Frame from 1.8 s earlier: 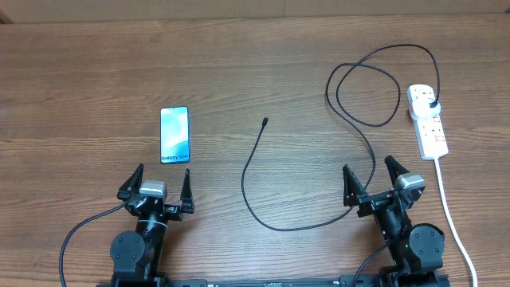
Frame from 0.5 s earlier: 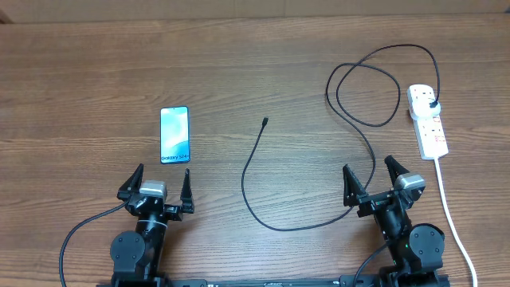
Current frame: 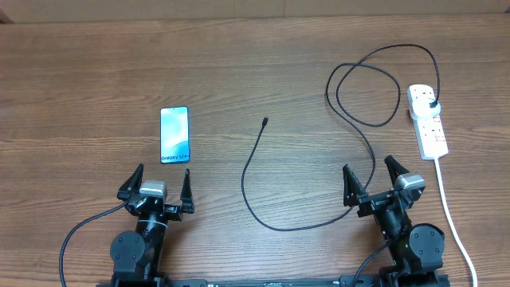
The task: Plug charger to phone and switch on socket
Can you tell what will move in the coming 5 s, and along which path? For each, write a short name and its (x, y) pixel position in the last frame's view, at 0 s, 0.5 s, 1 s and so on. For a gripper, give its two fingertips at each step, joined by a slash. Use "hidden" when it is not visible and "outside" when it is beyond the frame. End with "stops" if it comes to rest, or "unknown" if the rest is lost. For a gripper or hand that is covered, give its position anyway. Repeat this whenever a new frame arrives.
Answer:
robot's left gripper: (144, 166)/(187, 171) (144, 166)/(187, 171) (144, 166)/(187, 171) (144, 166)/(187, 171) (144, 166)/(187, 171) (144, 166)/(187, 171) (144, 166)/(187, 171) (144, 166)/(187, 171) (136, 157)/(182, 161) (130, 113)/(178, 117) (144, 86)/(188, 88)

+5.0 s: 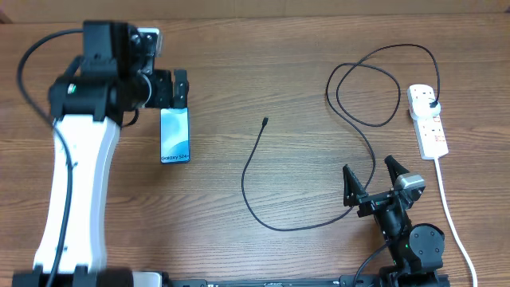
blue-screen Galaxy phone: (175, 135) (175, 135) (175, 135) (175, 135) (175, 135) (175, 135) (175, 135) (176, 132) (178, 126) (180, 121) (198, 119)
robot's left gripper: (144, 86)/(188, 88) (161, 111)/(199, 110) (161, 130)/(197, 129) (155, 132)/(190, 131) (157, 131)/(191, 129) (158, 139)/(191, 136) (160, 138)/(192, 134) (161, 138)/(188, 135) (162, 142)/(188, 138) (163, 121)/(189, 115) (191, 121)/(212, 105)

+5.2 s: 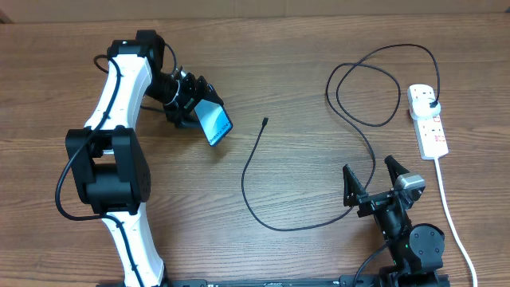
blue-screen Galaxy phone: (209, 119) (223, 127) (228, 122) (233, 118) (237, 114) (237, 114) (237, 114) (241, 116) (244, 119) (237, 122) (224, 128)
robot's left gripper: (204, 124)/(222, 104) (217, 137)/(232, 112) (225, 134)/(238, 107) (232, 126)/(241, 96) (234, 124)/(241, 94) (234, 124)/(241, 94) (234, 124)/(241, 94) (237, 126)/(245, 95) (239, 127)/(248, 97) (233, 134)/(246, 107) (212, 140)/(228, 117)
robot's right gripper: (347, 167)/(387, 157) (347, 167)/(387, 157) (347, 167)/(387, 157) (347, 167)/(387, 157) (347, 167)/(387, 157) (347, 167)/(387, 157) (347, 167)/(387, 157) (348, 165)/(388, 156) (347, 166)/(384, 157) (346, 156)/(381, 147) (303, 150)/(321, 140)

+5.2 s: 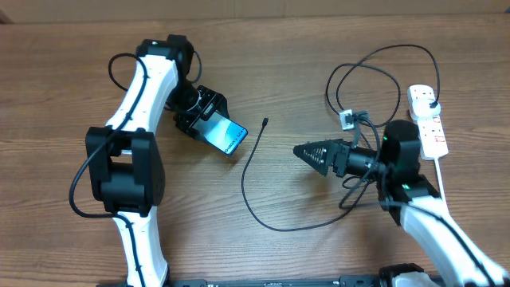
blue-screen Galaxy phone: (218, 131) (228, 132) (241, 136) (256, 140) (261, 143) (267, 147) (269, 140) (284, 108) (299, 73) (299, 68) (298, 68)
robot's left gripper: (209, 141)/(226, 119) (217, 141)/(234, 120) (232, 145)/(250, 124) (247, 149)/(266, 129) (258, 152)/(277, 133) (263, 149)/(277, 133) (249, 148)/(276, 121) (251, 116)/(275, 91) (271, 94)/(286, 73) (286, 70)/(296, 49) (303, 65)/(309, 53)
robot's right gripper: (295, 150)/(306, 145) (277, 149)/(290, 156) (268, 142)/(282, 149) (266, 145)/(278, 152) (271, 145)/(277, 149) (273, 147)/(273, 147) (278, 141)/(278, 141) (293, 122)/(293, 122) (306, 79)/(306, 79) (303, 75)/(303, 75) (301, 76)/(301, 76)

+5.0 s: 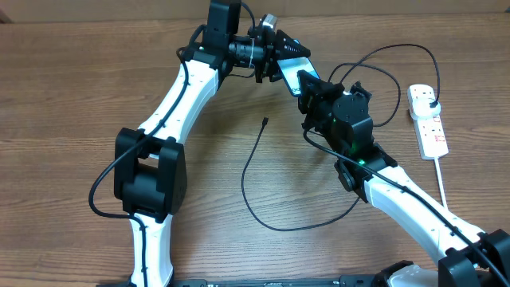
blue-screen Galaxy phone: (298, 68) (299, 65) (298, 62) (293, 67) (284, 78) (211, 84) (192, 75) stops
robot's left gripper: (303, 65)/(309, 53) (302, 59)/(306, 52) (303, 56)/(303, 54) (304, 55)/(304, 55) (283, 75)/(283, 74) (204, 79)/(204, 79) (201, 66)/(201, 66) stops
robot's right gripper: (301, 76)/(301, 76) (301, 73)/(301, 73) (301, 71)/(301, 71) (304, 66)/(301, 73) (292, 71)/(288, 94) (288, 110)/(310, 133) (276, 122)/(294, 132) (262, 123)/(275, 133) (254, 130)/(263, 136) (250, 123)/(257, 128) (253, 125)/(254, 126)

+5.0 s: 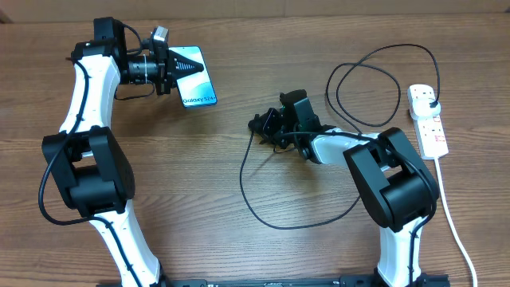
blue-screen Galaxy phone: (193, 77) (200, 78) (210, 79) (215, 81) (237, 83) (238, 70) (246, 57) (256, 55) stops
black charger cable plug: (256, 119) (262, 115) (270, 104) (282, 121) (255, 145) (249, 130) (246, 121) (252, 112) (258, 106) stops
robot's left gripper: (202, 68)/(202, 68) (212, 71)/(212, 70) (223, 68)/(223, 68) (224, 68)/(224, 68) (251, 73)/(251, 72) (252, 59)/(252, 58) (256, 42)/(256, 42) (269, 44)/(270, 44) stops
robot's right gripper: (253, 125)/(254, 126) (261, 122)/(261, 122) (271, 116)/(271, 116) (290, 140)/(290, 140) (252, 159)/(252, 159) (247, 143)/(247, 143) (242, 136)/(242, 136) (255, 120)/(255, 120) stops

